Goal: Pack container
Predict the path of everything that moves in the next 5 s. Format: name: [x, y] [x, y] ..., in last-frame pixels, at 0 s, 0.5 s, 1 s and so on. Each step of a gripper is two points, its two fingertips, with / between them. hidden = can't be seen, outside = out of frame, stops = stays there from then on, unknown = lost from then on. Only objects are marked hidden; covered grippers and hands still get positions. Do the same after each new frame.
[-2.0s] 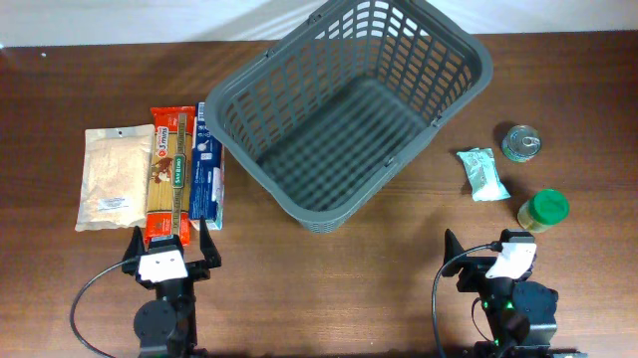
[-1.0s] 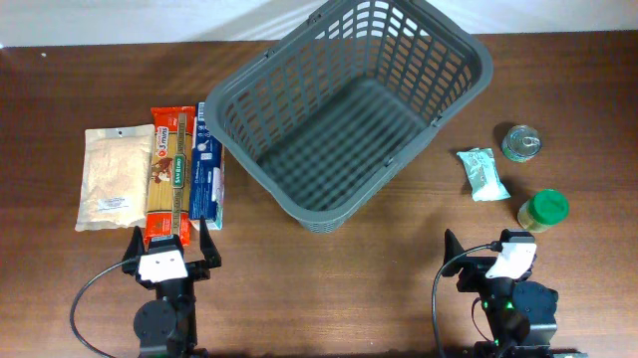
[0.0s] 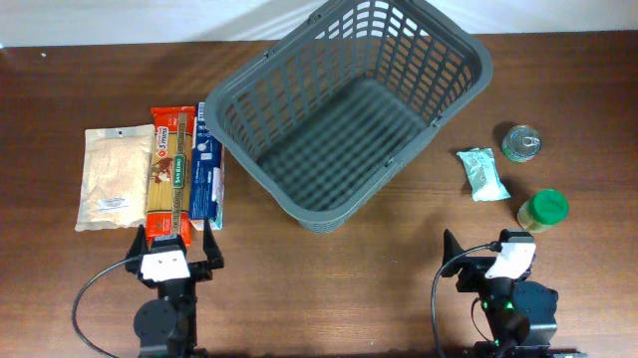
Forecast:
grey plastic basket: [349, 111] [349, 111] [349, 111] [349, 111] [349, 111] [349, 111] [349, 111] [346, 110] [342, 109] [338, 104] [352, 103]
robot's left gripper: [151, 226]/[206, 220] [136, 209]/[199, 207] [99, 140]/[173, 138] [109, 114]/[179, 113] stops
robot's right gripper: [449, 233]/[497, 233] [460, 227]/[509, 228] [513, 149]/[588, 146] [496, 66]/[566, 67] [505, 42]/[564, 49] [492, 23]/[549, 18] [448, 34]/[493, 27] [430, 43]/[468, 35] [440, 47]/[460, 44] [448, 61]/[456, 60] [477, 75]/[485, 75]

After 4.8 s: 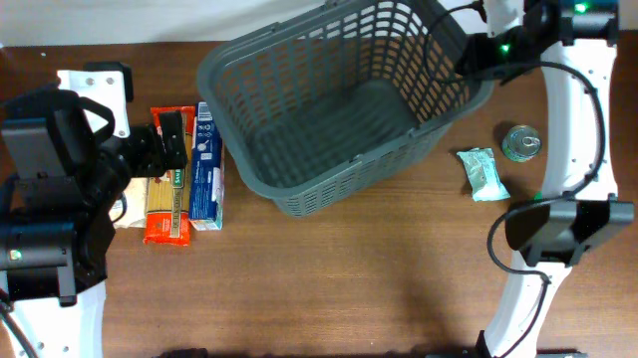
grey plastic basket: [344, 103] [368, 103] [342, 106] [327, 103] [334, 93] [344, 86] [354, 85] stops
robot's left gripper: [108, 117]/[178, 115] [108, 118]/[178, 115] [108, 117]/[178, 115] [108, 117]/[178, 115] [108, 117]/[178, 115] [108, 117]/[178, 115] [108, 118]/[178, 115] [108, 117]/[178, 115] [101, 106]/[173, 104] [123, 115]/[188, 114] [180, 163]/[217, 163]
robot's right gripper: [461, 69]/[469, 68] [487, 87]/[495, 87] [459, 102]/[466, 101] [445, 114]/[452, 115] [447, 114]/[454, 116] [465, 113]/[474, 116] [458, 105]/[494, 109] [467, 52]/[511, 57] [592, 89]/outside [583, 118]/outside outside

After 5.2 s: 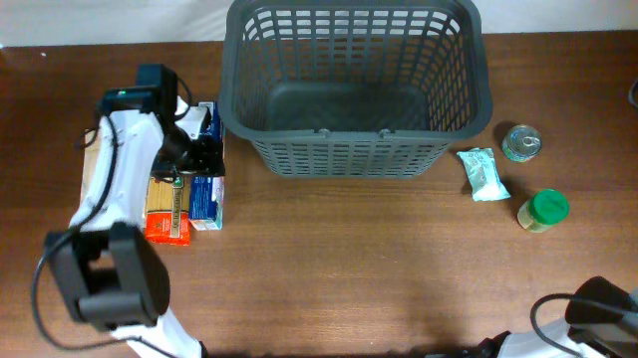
blue tissue multipack: [207, 165] [208, 165] [192, 144] [160, 55] [325, 30] [380, 39] [363, 70] [349, 95] stops
robot's left gripper: [190, 174]/[224, 173] [207, 187]/[220, 187] [203, 184]/[208, 184] [118, 45]/[125, 45] [267, 41]/[272, 50] [333, 58]/[334, 65] [325, 62]/[327, 80] [296, 19]/[318, 70] [40, 34]/[130, 56] [128, 162]/[167, 156] [152, 180]/[192, 169]

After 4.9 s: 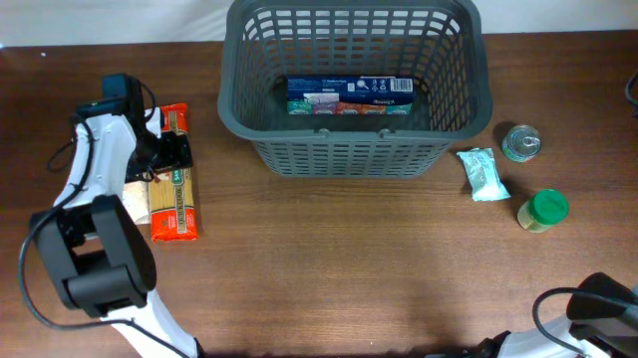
orange spaghetti packet: [169, 172] [171, 171] [148, 126] [134, 98] hidden [361, 93] [356, 96] [349, 119] [348, 124] stops
robot's left gripper: [150, 176]/[190, 165] [163, 189]/[190, 182] [168, 184]/[175, 182] [100, 28]/[109, 30] [274, 16]/[277, 26] [340, 82]/[340, 89] [345, 100]/[346, 106] [334, 68]/[346, 117] [144, 10]/[212, 58] [90, 149]/[142, 145] [120, 189]/[162, 183]

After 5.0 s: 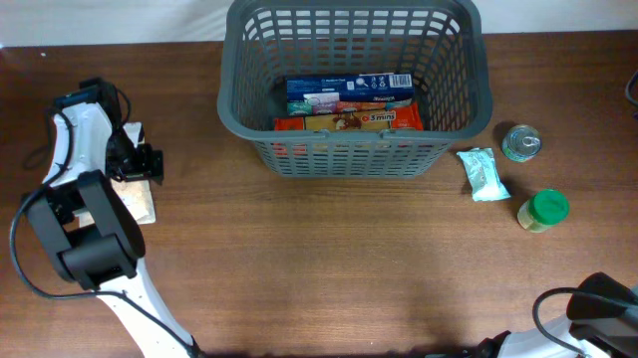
beige grain pouch: [113, 180] [114, 175] [116, 170] [118, 165] [112, 40] [369, 34] [350, 92] [338, 128] stops
robot's left gripper: [120, 189]/[162, 183] [109, 186]/[146, 179] [128, 189]/[133, 189] [136, 176]/[136, 176] [127, 15]/[127, 15] [326, 49]/[326, 49] [353, 108]/[353, 108] [345, 99]/[360, 139] [308, 5]/[350, 60] [16, 18]/[107, 23] [24, 65]/[98, 58]
robot's right gripper: [636, 113]/outside [636, 113]/outside [636, 113]/outside [636, 113]/outside [636, 113]/outside [636, 113]/outside [636, 113]/outside [636, 113]/outside [636, 113]/outside outside [620, 141]/outside

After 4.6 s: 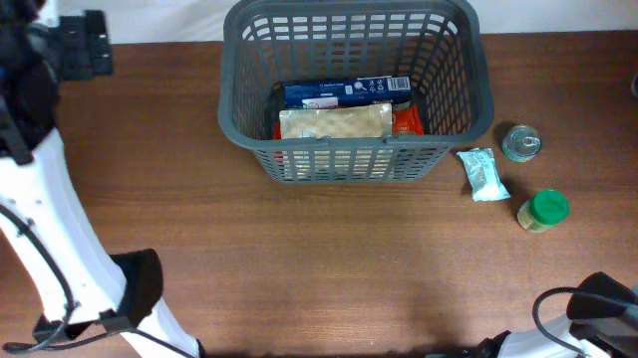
green-lidded jar: [543, 211] [543, 211] [543, 211] [543, 211] [543, 211] [543, 211] [543, 211] [543, 211] [549, 201] [585, 131] [548, 28]
robot's left gripper: [3, 36]/[89, 33] [26, 67]/[100, 59] stops
robot's right gripper: outside [604, 156]/outside [545, 182]/[581, 207] [528, 193]/[568, 214] [531, 194]/[571, 216] [526, 202]/[560, 221] [519, 212]/[552, 232] [520, 205]/[553, 226] [524, 211]/[546, 226] [586, 124]/[613, 140] [515, 27]/[555, 26]

